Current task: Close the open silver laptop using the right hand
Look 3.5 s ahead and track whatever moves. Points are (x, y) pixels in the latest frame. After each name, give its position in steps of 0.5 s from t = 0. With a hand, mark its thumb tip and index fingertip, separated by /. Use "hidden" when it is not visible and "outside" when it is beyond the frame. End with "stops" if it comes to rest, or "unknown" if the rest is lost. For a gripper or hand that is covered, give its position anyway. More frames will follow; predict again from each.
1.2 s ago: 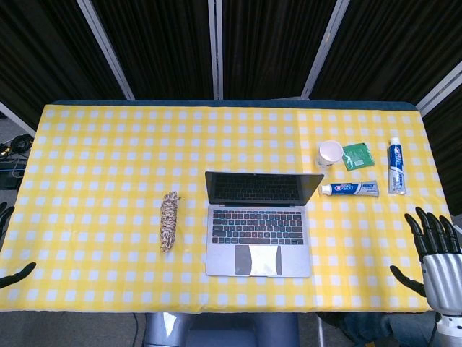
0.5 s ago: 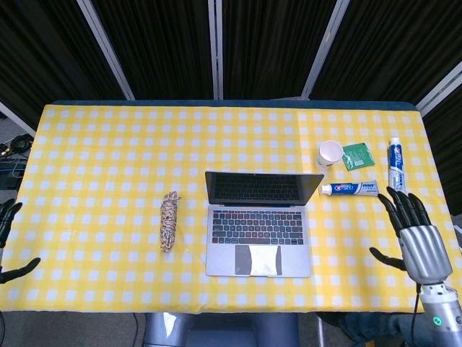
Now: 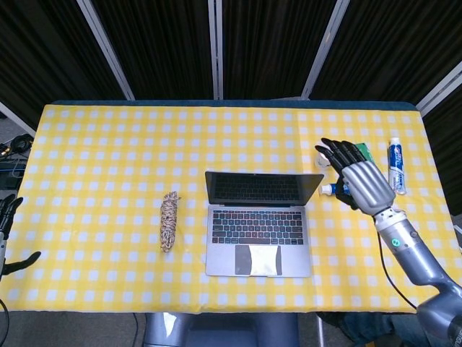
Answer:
silver laptop: (260, 223) (260, 223) (260, 225) (259, 233) (258, 241) stops
right robot hand: (337, 192)/(315, 147) (300, 181)/(276, 150) (288, 190)/(265, 164) (282, 208)/(258, 185) (278, 240)/(252, 219) (275, 264)/(252, 248) (279, 271)/(258, 261) (282, 274)/(262, 267)

